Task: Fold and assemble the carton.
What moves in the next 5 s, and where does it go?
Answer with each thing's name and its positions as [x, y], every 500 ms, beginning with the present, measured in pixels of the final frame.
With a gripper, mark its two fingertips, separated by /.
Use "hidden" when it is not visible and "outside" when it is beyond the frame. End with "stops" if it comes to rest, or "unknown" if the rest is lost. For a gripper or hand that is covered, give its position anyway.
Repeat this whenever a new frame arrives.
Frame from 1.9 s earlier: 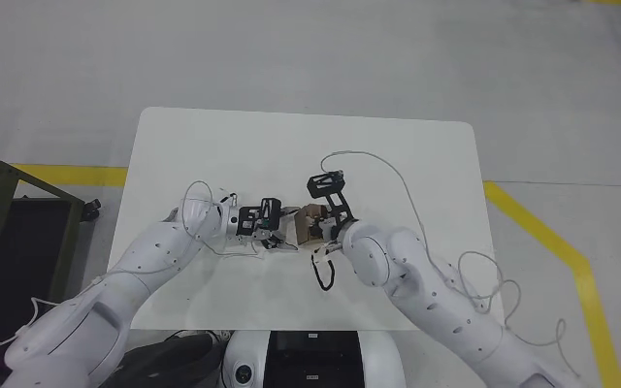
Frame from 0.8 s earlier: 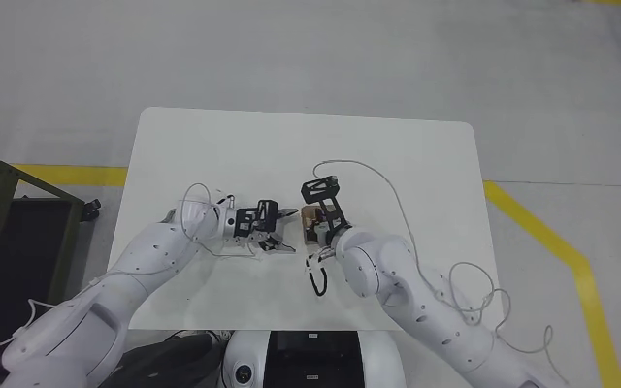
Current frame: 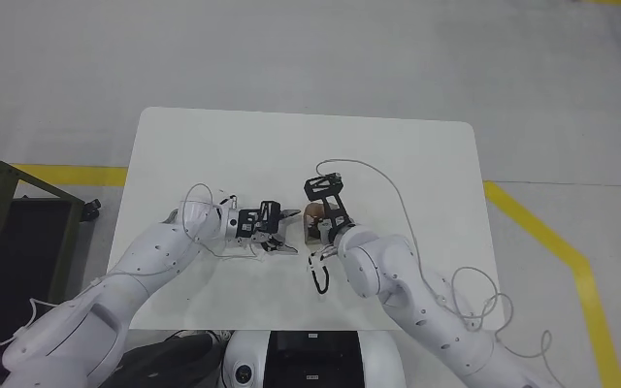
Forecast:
small brown cardboard carton: [321, 225] [322, 225] [322, 224] [323, 224] [325, 224] [327, 223] [329, 223] [331, 223] [332, 222] [335, 221] [337, 222]
robot's left gripper: [299, 209]/[295, 253] [300, 207]/[296, 252] [300, 208]/[296, 252] [298, 208]/[294, 252] [299, 208]/[295, 252] [300, 208]/[295, 252] [299, 206]/[295, 251] [301, 204]/[296, 251] [312, 195]/[309, 239] [319, 203]/[312, 251] [324, 197]/[319, 246]
robot's right gripper: [304, 218]/[324, 212] [307, 217]/[326, 211] [301, 222]/[338, 210] [305, 216]/[338, 208] [302, 219]/[336, 212] [309, 215]/[335, 211] [313, 216]/[334, 212] [314, 216]/[335, 213] [320, 214]/[347, 211] [326, 212]/[353, 210] [325, 212]/[351, 210]

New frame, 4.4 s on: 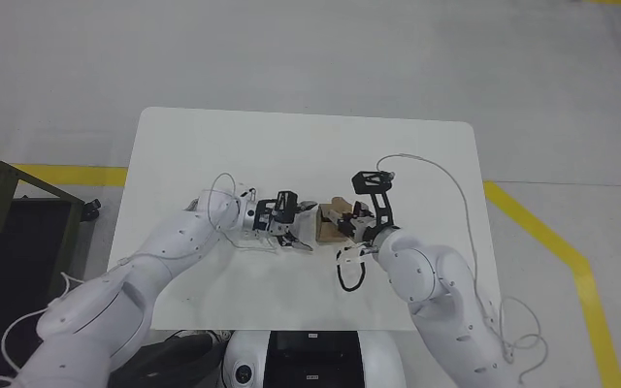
small brown cardboard carton: [335, 221] [337, 222] [339, 222] [341, 223] [341, 223] [341, 222] [341, 222] [342, 222] [344, 223] [348, 223] [350, 223]
robot's left gripper: [316, 202]/[309, 252] [323, 197]/[319, 246] [330, 209]/[326, 242] [329, 209]/[325, 240] [329, 209]/[325, 240] [328, 201]/[322, 242] stops
robot's right gripper: [326, 212]/[352, 210] [325, 212]/[351, 210] [328, 212]/[353, 210] [343, 208]/[366, 208] [345, 209]/[363, 210] [334, 216]/[352, 215] [328, 217]/[348, 215] [327, 220]/[347, 216] [329, 219]/[350, 215] [330, 220]/[349, 215] [336, 221]/[353, 217]

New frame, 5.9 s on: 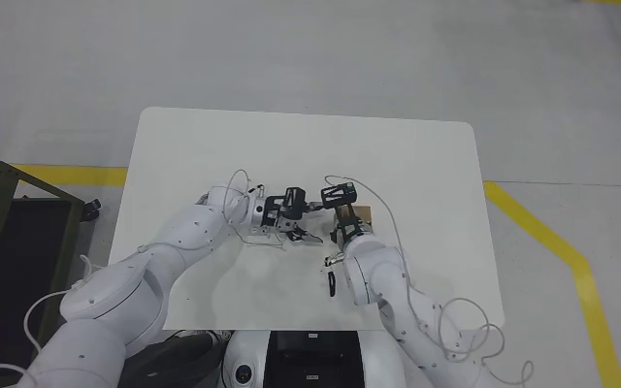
robot's right gripper: [335, 222]/[349, 218] [335, 220]/[357, 215] [341, 216]/[353, 213] [342, 219]/[349, 217] [336, 221]/[348, 218] [333, 221]/[346, 218] [331, 222]/[346, 218] [324, 224]/[346, 218] [323, 223]/[347, 216] [317, 221]/[340, 215] [315, 221]/[339, 215]

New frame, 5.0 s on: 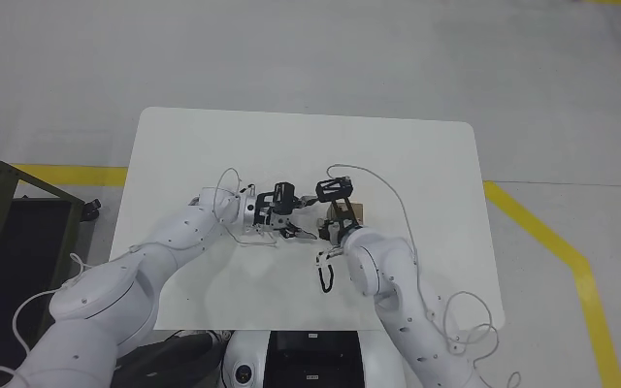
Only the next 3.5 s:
small brown cardboard carton: [344, 222] [344, 222] [344, 222] [344, 222] [333, 226] [320, 228] [312, 228] [312, 228]
robot's left gripper: [317, 197]/[314, 240] [314, 191]/[310, 245] [306, 185]/[304, 241] [292, 182]/[293, 239] [280, 181]/[286, 237] [273, 181]/[281, 236] [251, 168]/[265, 224] [229, 158]/[248, 218]
robot's right gripper: [315, 221]/[339, 215] [309, 216]/[336, 210] [301, 220]/[351, 202] [339, 220]/[372, 203] [320, 237]/[347, 221] [310, 230]/[339, 210] [356, 218]/[396, 187] [382, 208]/[429, 177]

